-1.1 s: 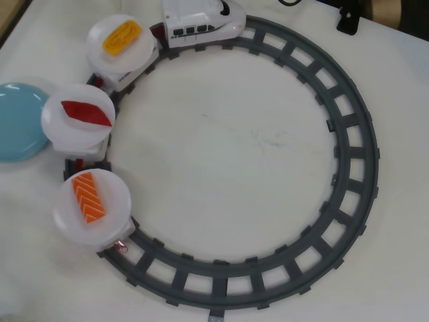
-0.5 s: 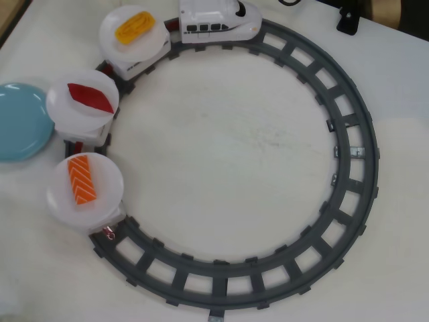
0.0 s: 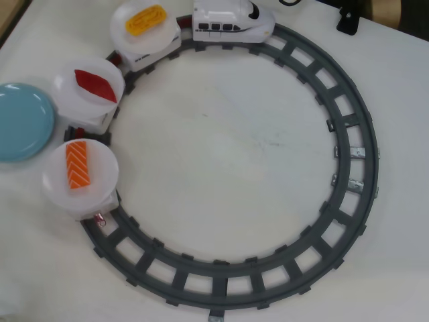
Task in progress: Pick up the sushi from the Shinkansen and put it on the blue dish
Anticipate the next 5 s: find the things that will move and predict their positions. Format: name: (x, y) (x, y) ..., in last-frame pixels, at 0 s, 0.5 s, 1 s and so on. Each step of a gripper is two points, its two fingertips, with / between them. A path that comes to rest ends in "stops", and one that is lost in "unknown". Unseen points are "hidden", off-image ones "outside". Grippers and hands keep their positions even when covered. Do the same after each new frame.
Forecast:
orange salmon sushi: (78, 164) (76, 150) (75, 137) (76, 122) (80, 109) hidden hidden hidden (43, 72) (7, 111) (4, 121)
red tuna sushi: (95, 86) (101, 75) (108, 64) (116, 55) (124, 46) (133, 38) (143, 32) (154, 26) (165, 21) (176, 17) (188, 14)
yellow egg sushi: (146, 21) (158, 15) (170, 11) (183, 7) (195, 4) (208, 3) (221, 2) (234, 3) (247, 4) (259, 7) (272, 11)
white Shinkansen toy locomotive: (233, 19) (244, 22) (256, 25) (268, 28) (279, 32) (290, 36) (300, 42) (310, 48) (319, 55) (328, 64) (336, 73)
train car with white plate: (146, 33) (157, 27) (169, 22) (181, 18) (193, 15) (206, 13) (218, 13) (230, 14) (242, 15) (255, 18) (267, 22)
train car with white plate: (88, 95) (96, 83) (103, 73) (112, 63) (121, 54) (130, 45) (140, 38) (151, 32) (162, 26) (174, 21) (186, 18)
train car with white plate: (81, 178) (78, 164) (76, 151) (77, 137) (79, 124) (82, 112) (87, 101) (92, 89) (99, 78) (107, 68) (115, 58)
white robot gripper: outside outside outside (32, 138)/(45, 160) (56, 116)/(70, 138) (71, 98)/(91, 112) (73, 86)/(93, 96) (64, 74)/(83, 85) (35, 74)/(48, 85) (0, 114)/(11, 123) (0, 121)/(7, 132)

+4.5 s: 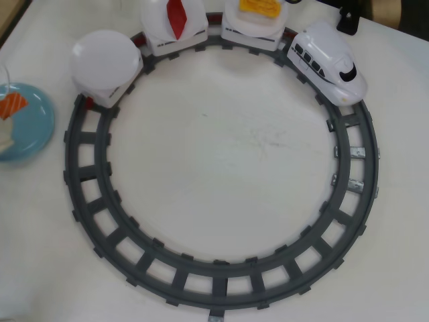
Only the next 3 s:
orange salmon sushi: (7, 111) (4, 121) (1, 128) stops
red tuna sushi: (176, 17) (188, 14) (200, 12) (212, 11) (224, 10) (237, 11) (250, 12)
yellow egg sushi: (259, 7) (272, 11) (284, 15) (295, 21) (306, 26) (318, 35) (328, 43)
white Shinkansen toy locomotive: (328, 64) (336, 73) (343, 83) (349, 94) (354, 105) (359, 118) (362, 131)
train car with white plate: (255, 18) (267, 22) (278, 27) (289, 32) (300, 38) (311, 45) (321, 53)
train car with white plate: (174, 21) (186, 18) (198, 15) (210, 13) (223, 13) (236, 14) (249, 16)
train car with white plate: (107, 68) (115, 58) (125, 49) (134, 42) (144, 34) (156, 28) (169, 22)
white robot gripper: (0, 114)/(11, 123) (0, 121)/(7, 132) (0, 126)/(3, 139) (0, 124)/(3, 138) outside outside outside

